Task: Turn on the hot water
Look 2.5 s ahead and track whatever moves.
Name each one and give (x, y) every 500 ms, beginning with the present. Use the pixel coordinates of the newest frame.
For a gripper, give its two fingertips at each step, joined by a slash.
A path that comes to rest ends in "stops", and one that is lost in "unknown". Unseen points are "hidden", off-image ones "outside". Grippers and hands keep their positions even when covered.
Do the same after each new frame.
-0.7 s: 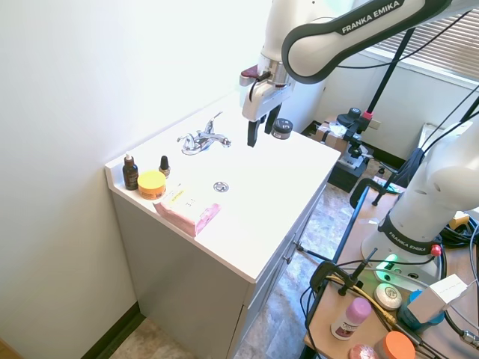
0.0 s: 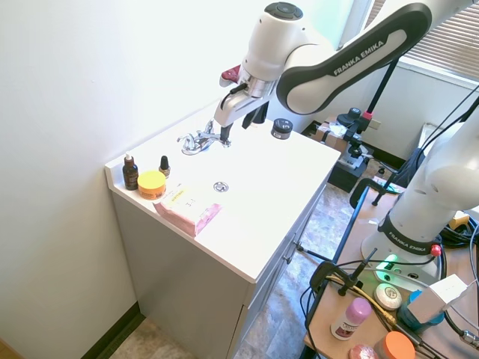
robot gripper: (224, 141)/(245, 128) (204, 134)/(226, 121) (185, 138)/(208, 125) (176, 137)/(199, 125) (187, 140)/(209, 127) (201, 144)/(224, 132)

